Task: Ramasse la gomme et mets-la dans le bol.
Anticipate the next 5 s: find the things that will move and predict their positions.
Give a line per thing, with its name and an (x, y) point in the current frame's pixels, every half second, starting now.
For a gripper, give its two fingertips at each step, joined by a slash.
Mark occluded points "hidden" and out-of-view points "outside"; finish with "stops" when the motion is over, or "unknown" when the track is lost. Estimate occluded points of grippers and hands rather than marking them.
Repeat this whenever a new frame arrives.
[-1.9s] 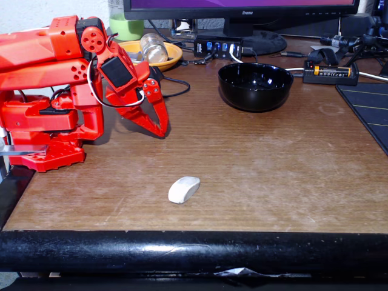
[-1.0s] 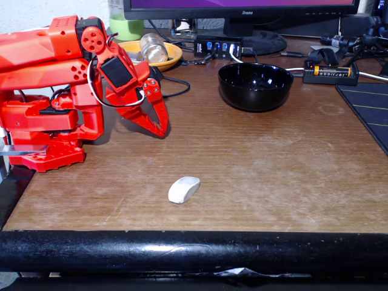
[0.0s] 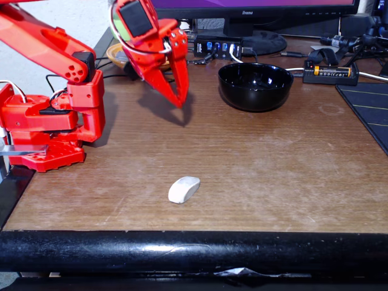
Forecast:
red robot gripper: (179, 108)/(183, 105) (193, 124)/(199, 122) (207, 141)/(215, 138) (212, 135)/(233, 131) (183, 129)/(227, 123) (187, 138)/(242, 131) (179, 144)/(233, 137) (171, 150)/(224, 143) (162, 156)/(215, 150) (158, 168)/(210, 162) (158, 177)/(213, 170)

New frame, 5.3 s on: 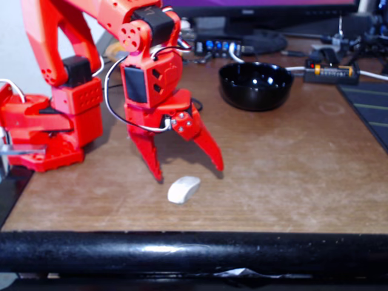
white eraser: (184, 190) (184, 190) (184, 190) (184, 190) (184, 190) (184, 190) (184, 190) (184, 190) (184, 190) (176, 181) (166, 171)
red robot gripper: (160, 181)/(221, 172) (161, 190)/(220, 182) (162, 194)/(219, 188) (162, 195)/(216, 189) (162, 196)/(216, 190) (167, 199)/(219, 189) (164, 197)/(215, 188) (159, 195)/(210, 187) (154, 193)/(204, 186) (151, 186)/(193, 180) (149, 178)/(181, 174)

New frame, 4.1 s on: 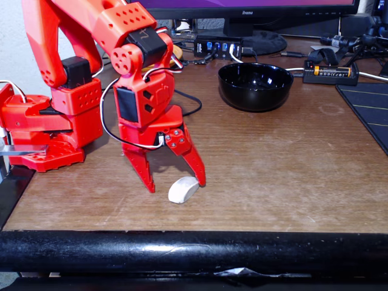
white eraser: (184, 190) (174, 179) (164, 169) (155, 158) (173, 63) (204, 43) (242, 48) (253, 52) (257, 61) (260, 92) (261, 92)
red robot gripper: (153, 193)/(203, 186) (151, 185)/(191, 179) (148, 176)/(178, 173) (146, 168)/(166, 166) (168, 75)/(185, 63) (199, 53)/(214, 41) (238, 57)/(252, 47) (250, 60)/(264, 49) (253, 63)/(265, 53) (247, 72)/(250, 70) (235, 63)/(238, 60)

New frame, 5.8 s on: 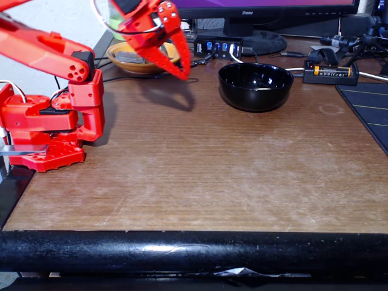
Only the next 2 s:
red robot gripper: (184, 80)/(187, 77) (164, 84)/(166, 81) (162, 115)/(165, 112) (160, 125)/(163, 122) (159, 135)/(162, 132)

